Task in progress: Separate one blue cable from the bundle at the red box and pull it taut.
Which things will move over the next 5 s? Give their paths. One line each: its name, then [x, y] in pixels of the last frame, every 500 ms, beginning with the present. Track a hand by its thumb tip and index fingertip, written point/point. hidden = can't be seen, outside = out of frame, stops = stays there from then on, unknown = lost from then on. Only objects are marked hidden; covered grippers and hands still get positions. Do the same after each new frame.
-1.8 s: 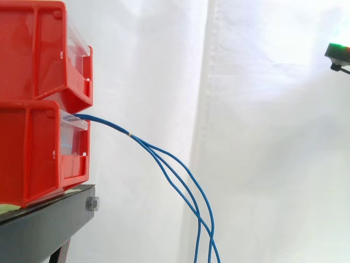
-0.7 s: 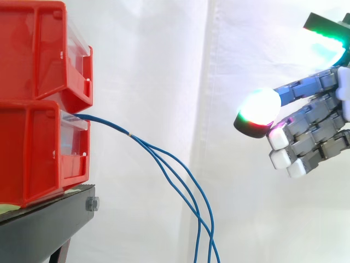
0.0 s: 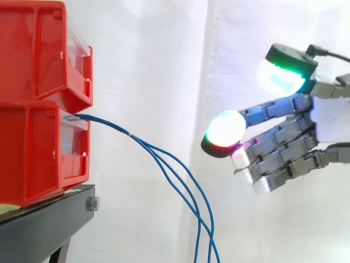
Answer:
blue cable: [165, 163] [165, 163] [165, 163] [165, 163] [165, 163] [165, 163] [165, 163] [165, 163] [167, 162] [170, 160] [174, 157]
blue cable with yellow tag: [174, 157] [174, 157] [174, 157] [174, 157] [174, 157] [174, 157] [173, 157] [172, 157] [174, 156] [176, 154] [180, 150]
blue cable: [165, 173] [165, 173] [165, 173] [165, 173] [165, 173] [164, 172] [164, 172] [164, 172] [166, 170] [168, 168] [172, 165]
five-fingered robot hand: [269, 84]/[223, 123] [241, 111]/[198, 148] [211, 134]/[165, 172] [188, 151]/[142, 188] [181, 154]/[138, 188] [178, 150]/[138, 183] [173, 143]/[136, 177] [169, 137]/[133, 170] [168, 137]/[135, 164] [169, 138]/[138, 157] [169, 135]/[141, 150]

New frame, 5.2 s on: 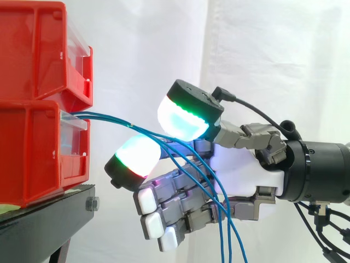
blue cable: [177, 153] [170, 162] [168, 162] [170, 160] [172, 157] [174, 156] [172, 160] [173, 156] [175, 152] stops
blue cable with yellow tag: [184, 145] [176, 154] [174, 155] [177, 153] [180, 150] [182, 149] [179, 152] [182, 149] [182, 147] [178, 150] [177, 151]
blue cable: [174, 161] [167, 168] [166, 170] [167, 168] [169, 166] [169, 165] [168, 168] [170, 165] [173, 162] stops
five-fingered robot hand: [168, 126]/[141, 146] [165, 125]/[139, 155] [167, 135]/[141, 160] [165, 131]/[139, 154] [164, 126]/[137, 149] [163, 124]/[135, 145] [163, 133]/[137, 150] [163, 127]/[136, 146] [159, 125]/[135, 141] [157, 130]/[137, 140] [161, 134]/[142, 140]

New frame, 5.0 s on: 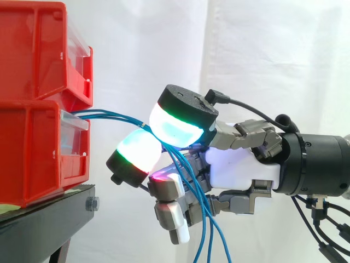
blue cable: [174, 151] [179, 153] [176, 157] [178, 156] [183, 151] [184, 151] [183, 153] [184, 151] [186, 150] [187, 149] [191, 148]
blue cable with yellow tag: [177, 151] [178, 150] [180, 150] [179, 150] [188, 145] [189, 145] [185, 150] [188, 149] [191, 149] [192, 149] [195, 148]
blue cable: [174, 161] [184, 162] [181, 155] [184, 156] [190, 151] [191, 150] [188, 153] [191, 152] [195, 152] [195, 151] [196, 153]
five-fingered robot hand: [161, 134]/[142, 140] [162, 132]/[145, 141] [155, 128]/[142, 142] [160, 133]/[147, 142] [169, 129]/[152, 141] [169, 128]/[154, 141] [162, 130]/[151, 142] [162, 128]/[154, 142] [161, 125]/[156, 142] [163, 125]/[157, 142] [182, 153]/[159, 141]

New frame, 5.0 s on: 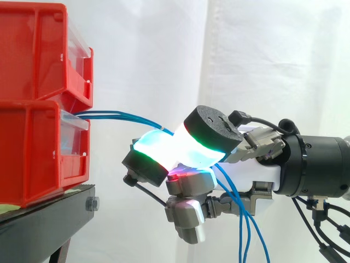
blue cable with yellow tag: [195, 148] [192, 148] [191, 149] [192, 148] [194, 148] [196, 155] [199, 157] [186, 153] [196, 150] [187, 154] [172, 159]
blue cable: [196, 153] [196, 153] [195, 153] [195, 153] [192, 154] [184, 155] [187, 156] [177, 163] [180, 158] [169, 163] [153, 171]
five-fingered robot hand: [182, 153]/[159, 141] [166, 116]/[154, 141] [162, 120]/[155, 141] [165, 127]/[157, 140] [172, 136]/[158, 139] [181, 148]/[157, 139] [166, 129]/[156, 139] [173, 137]/[156, 138] [164, 122]/[154, 137] [167, 124]/[154, 138] [174, 132]/[155, 140]

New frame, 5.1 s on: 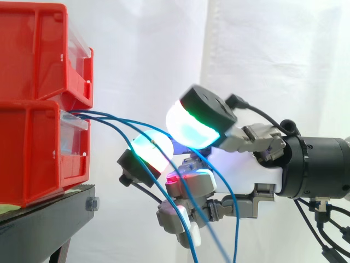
blue cable: [188, 147] [189, 144] [190, 141] [191, 140] [192, 140] [192, 138] [194, 138] [194, 138] [186, 136] stops
blue cable with yellow tag: [169, 160] [162, 163] stops
five-fingered robot hand: [176, 133]/[155, 140] [162, 122]/[153, 138] [156, 116]/[153, 135] [157, 115]/[154, 133] [159, 115]/[155, 134] [159, 114]/[156, 132] [159, 115]/[156, 132] [159, 115]/[156, 132] [159, 116]/[157, 133] stops

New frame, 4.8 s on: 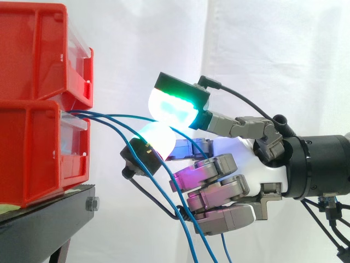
blue cable: [184, 135] [186, 136] [189, 138] [192, 136] [192, 127] [190, 135] [202, 129] [214, 125] [218, 130] stops
five-fingered robot hand: [160, 116]/[157, 133] [165, 118]/[162, 135] [169, 121]/[166, 137] [172, 120]/[170, 136] [171, 110]/[170, 123] [178, 124]/[178, 136] [199, 122]/[200, 136] [217, 121]/[220, 136] [225, 126]/[227, 141] stops

